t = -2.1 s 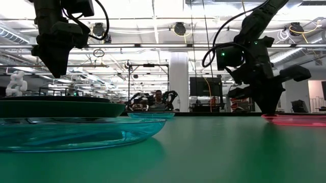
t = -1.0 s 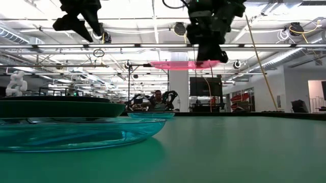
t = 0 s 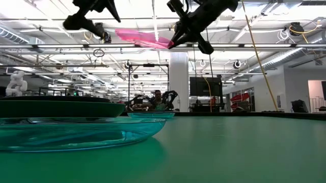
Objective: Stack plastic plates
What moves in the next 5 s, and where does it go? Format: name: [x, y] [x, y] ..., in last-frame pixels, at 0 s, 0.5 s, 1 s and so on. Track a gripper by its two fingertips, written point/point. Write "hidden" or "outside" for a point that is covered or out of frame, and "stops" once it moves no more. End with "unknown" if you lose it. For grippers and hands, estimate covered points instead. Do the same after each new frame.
translucent pink plate: [144, 39] [143, 38] [123, 44] [104, 50] [85, 56] [71, 64] [58, 78] hidden hidden hidden hidden
robot's left gripper: [106, 39]/[120, 22] [116, 36]/[123, 29] [122, 35]/[123, 34] [104, 46]/[105, 45] [72, 47]/[72, 46] [68, 53]/[68, 52] [63, 69]/[62, 67] [72, 74]/[71, 70] [85, 60]/[87, 56] [81, 47]/[83, 44] [80, 48]/[81, 45]
robot's right gripper: [169, 49]/[169, 49] [167, 47]/[167, 47] [166, 46]/[168, 49] [165, 45]/[179, 59] [170, 47]/[185, 62] [170, 43]/[185, 60] [171, 44]/[187, 61] [173, 50]/[190, 64] [168, 90]/[182, 99] [168, 111]/[178, 116] [174, 114]/[175, 114]

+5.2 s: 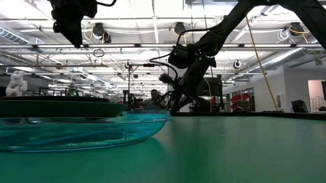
translucent teal plate: [146, 115] [143, 75] [136, 54] [129, 45] [126, 40] [125, 35] [110, 38] [92, 44] [64, 59] [39, 77] hidden
robot's left gripper: [80, 48]/[82, 45] [79, 50]/[84, 47] [88, 30]/[97, 21] [89, 27]/[99, 16] [101, 31]/[109, 21] [108, 32]/[116, 23] [113, 35]/[114, 33] [105, 36]/[105, 36] [83, 40]/[83, 40] [70, 73]/[69, 71] [91, 78]/[88, 77]
robot's right gripper: [173, 113]/[173, 113] [171, 76]/[171, 76] [167, 58]/[167, 58] [162, 50]/[162, 50] [160, 48]/[160, 48] [158, 46]/[158, 46] [157, 45]/[157, 45] [159, 47]/[170, 59] [161, 43]/[177, 60] [162, 38]/[178, 57] [162, 37]/[178, 57]

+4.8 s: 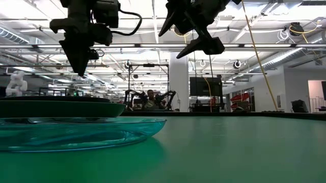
robot's left gripper: [82, 76]/[78, 72] [92, 86]/[94, 85] [91, 99]/[93, 97] [94, 109]/[96, 111] [97, 116]/[99, 118] [98, 116]/[99, 117] [94, 114]/[94, 114] [95, 78]/[95, 78] [81, 49]/[81, 49] [67, 59]/[67, 59] [54, 79]/[52, 82]
robot's right gripper: [162, 38]/[178, 57] [162, 34]/[180, 55] [163, 33]/[180, 54] [163, 33]/[180, 54] [164, 34]/[182, 55] [166, 35]/[183, 56] [166, 35]/[183, 56] [167, 36]/[183, 57] [167, 38]/[183, 58] [174, 20]/[190, 47] outside/[204, 35]

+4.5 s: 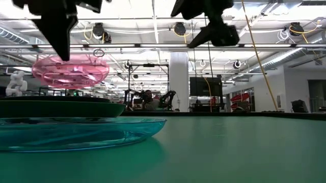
translucent teal plate: [71, 134] [71, 134] [71, 134] [71, 135] [68, 134] [61, 112] [54, 25] [57, 23] hidden hidden hidden
robot's left gripper: [67, 59]/[67, 59] [54, 79]/[52, 82] [68, 38]/[69, 32] outside outside outside outside outside outside outside outside
robot's right gripper: [174, 20]/[190, 47] outside/[204, 35] [177, 43]/[196, 71] [156, 91]/[181, 117] [139, 119]/[159, 138] [145, 125]/[146, 126] [119, 61]/[119, 62] [106, 54]/[106, 54] [96, 75]/[96, 75] [98, 89]/[102, 93] [105, 65]/[115, 77]

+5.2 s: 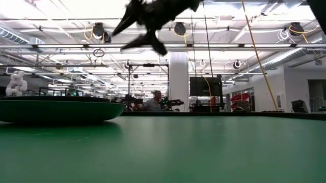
robot's left gripper: outside outside outside outside [90, 32]/[90, 32] [87, 38]/[87, 38] [84, 54]/[84, 54] [80, 47]/[80, 47] [77, 44]/[77, 44] stops
robot's right gripper: [115, 38]/[123, 51] outside outside [219, 22]/[219, 22] [233, 58]/[233, 58] [237, 64]/[237, 64] [240, 66]/[240, 66] [248, 67]/[248, 67] [255, 62]/[255, 62] [256, 50]/[256, 50] [255, 50]/[255, 50]

